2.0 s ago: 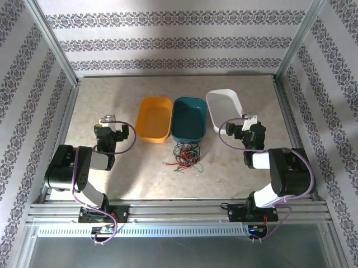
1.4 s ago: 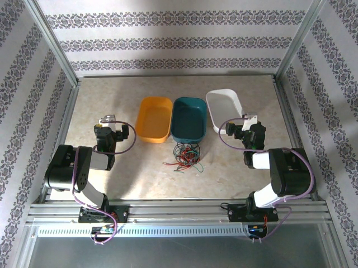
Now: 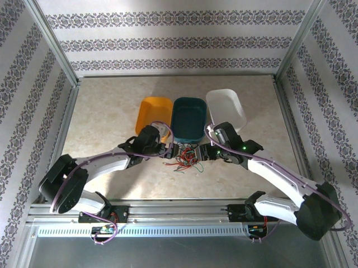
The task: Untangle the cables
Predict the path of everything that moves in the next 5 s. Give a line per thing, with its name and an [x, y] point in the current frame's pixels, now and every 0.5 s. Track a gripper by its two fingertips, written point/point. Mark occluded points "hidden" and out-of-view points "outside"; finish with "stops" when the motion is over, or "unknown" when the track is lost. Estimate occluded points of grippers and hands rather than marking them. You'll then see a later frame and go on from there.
green cable: [190, 164] [190, 164] [190, 164] [190, 165] [192, 162] [200, 150] [208, 136] [203, 128] [202, 128] [202, 128] [200, 125]
robot's left gripper: [159, 142]/[176, 147] [169, 145]/[185, 153] [172, 146]/[187, 154] [172, 146]/[187, 154] [172, 148]/[185, 156] [178, 152]/[180, 153] [170, 140]/[183, 148] [173, 126]/[184, 133] [179, 127]/[187, 133] [186, 125]/[191, 128] [191, 125]/[191, 125]
robot's right gripper: [197, 152]/[208, 150] [194, 157]/[199, 156] [196, 154]/[201, 154] [194, 157]/[201, 158] [196, 158]/[196, 158] [203, 143]/[203, 143] [213, 130]/[213, 130] [206, 124]/[206, 124] [205, 122]/[205, 122] [205, 123]/[205, 123] [206, 120]/[206, 120]

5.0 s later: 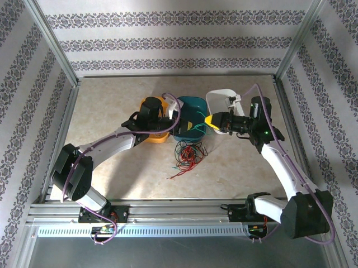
green cable: [200, 125] [209, 116] [210, 117] [199, 122] [198, 126] [207, 124] [223, 116] [228, 109] stops
robot's left gripper: [191, 125]/[191, 125] [177, 126]/[177, 126] [176, 123]/[176, 123] [172, 121]/[172, 121] [173, 120]/[173, 120] [191, 117]/[191, 117] [167, 110]/[183, 108] [159, 115]/[176, 112] [159, 117]/[176, 114] [159, 117]/[177, 115] [160, 123]/[178, 123]
robot's right gripper: [206, 120]/[206, 120] [235, 108]/[235, 108] [241, 108]/[241, 108] [219, 118]/[219, 118] [216, 124]/[216, 124] [208, 129]/[208, 129] [235, 113]/[235, 113] [237, 106]/[237, 106] [230, 112]/[230, 112] [224, 112]/[231, 114] [220, 108]/[230, 111]

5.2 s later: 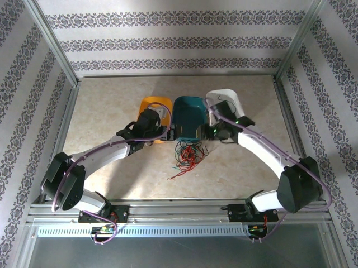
green cable: [189, 151] [189, 152] [189, 153] [189, 153] [190, 151] [196, 144] [202, 139] [206, 138] [210, 136] [215, 132] [224, 124]
green cable: [185, 160] [185, 161] [186, 162] [186, 162] [185, 159] [192, 153] [200, 149] [207, 146] [209, 144] [211, 143] [212, 146]
black cable: [190, 151] [190, 152] [191, 152] [191, 152] [191, 151] [197, 149] [203, 147] [208, 146] [209, 145] [210, 145] [210, 148]
bundle of red cables: [187, 160] [188, 160] [189, 161] [189, 162] [189, 160] [190, 155] [193, 150] [197, 147] [198, 149] [197, 152] [189, 158]
bundle of black cables: [189, 152] [189, 153] [189, 153] [190, 154] [190, 153] [194, 151] [200, 150] [205, 149] [206, 148] [204, 149] [200, 154]
teal plastic bin: [189, 118] [189, 118] [189, 118] [189, 118] [189, 118] [191, 115] [192, 112] stops
robot's left gripper: [161, 128]/[179, 129] [165, 138]/[182, 141] [165, 139]/[181, 142] [167, 141]/[183, 145] [169, 142]/[184, 146] [179, 144]/[189, 147] [181, 147]/[189, 150] [181, 149]/[193, 156] [194, 139]/[204, 145] [200, 148]/[200, 148] [189, 157]/[189, 157]
robot's right gripper: [200, 133]/[210, 134] [190, 152]/[197, 150] [190, 149]/[196, 147] [192, 148]/[197, 147] [194, 148]/[194, 148] [198, 142]/[198, 142] [217, 124]/[217, 124] [214, 129]/[214, 129] [211, 134]/[211, 134] [227, 127]/[227, 127] [246, 121]/[246, 121]

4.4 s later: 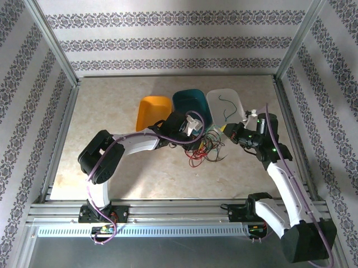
green cable: [213, 134] [222, 126] [232, 117] [232, 114] [227, 114] stops
green cable: [210, 143] [212, 146] [213, 148] [214, 149] [214, 149] [214, 149] [214, 149] [214, 149] [214, 149] [216, 147] [224, 135]
black cable: [210, 144] [210, 147] [210, 151] stops
bundle of red cables: [199, 151] [191, 157] [182, 163] [180, 165] [180, 164] [180, 161] stops
bundle of black cables: [205, 148] [201, 153] [196, 157] [195, 159] [195, 159] [194, 156] stops
robot's left gripper: [201, 145]/[201, 145] [190, 157]/[191, 157] [183, 159]/[184, 159] [183, 157]/[184, 157] [183, 156]/[183, 157] [183, 153]/[184, 154] stops
robot's right gripper: [222, 129]/[222, 129] [241, 123]/[241, 123] [251, 117]/[251, 118] [246, 109]/[246, 109] [236, 107]/[242, 114] [232, 125]/[240, 130] [211, 152]/[221, 152] [210, 154]/[220, 154] [214, 149]/[222, 151] [215, 149]/[215, 149] [221, 135]/[221, 135]

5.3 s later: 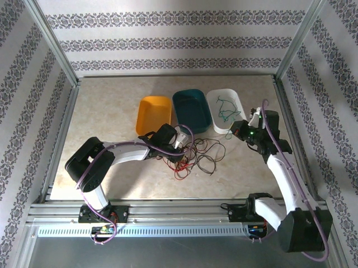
green cable: [230, 129] [223, 127] [216, 125] [213, 121] [213, 117] [216, 117] [222, 122] [219, 115] [215, 109] [213, 115] [213, 123]
robot's left gripper: [182, 155]/[183, 156] [179, 145]/[189, 152] [199, 129]/[206, 134] [208, 129]/[212, 132] [211, 131]/[212, 132] [205, 129]/[205, 129] [196, 135]/[200, 139] [207, 123]/[214, 127] [213, 115]/[213, 116] [206, 129]/[206, 129] [199, 149]/[199, 149]
robot's right gripper: [231, 126]/[231, 126] [225, 123]/[225, 123] [214, 126]/[214, 126] [213, 124]/[213, 124] [215, 116]/[215, 116] [219, 119]/[219, 119] [223, 123]/[223, 123] [218, 110]/[218, 110] [216, 110]/[216, 110] [220, 114]/[220, 114] [219, 119]/[219, 119]

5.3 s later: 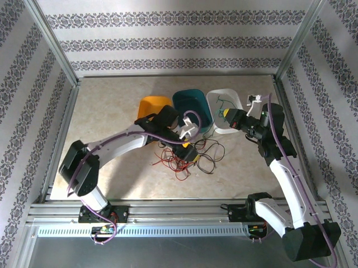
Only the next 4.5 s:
green cable: [216, 124] [231, 106] [227, 103] [221, 105] stops
black cable: [211, 154] [211, 154] [211, 154] [211, 154] [211, 154] [211, 154] [214, 143] [220, 125] [228, 106] [232, 98]
robot's left gripper: [192, 149]/[198, 157] [173, 123]/[188, 125] [172, 122]/[187, 124] [172, 122]/[187, 125] [175, 134]/[191, 140] [178, 136]/[193, 143] [177, 140]/[191, 147] [178, 147]/[188, 153] [176, 150]/[186, 155] [177, 151]/[187, 156]
robot's right gripper: [225, 112]/[225, 112] [239, 101]/[239, 101] [238, 94]/[239, 95] [234, 90]/[241, 98] [213, 134]/[223, 137] [219, 151]/[228, 154] [224, 149]/[224, 149] [232, 114]/[233, 114] [236, 94]/[236, 94] [258, 84]/[259, 84]

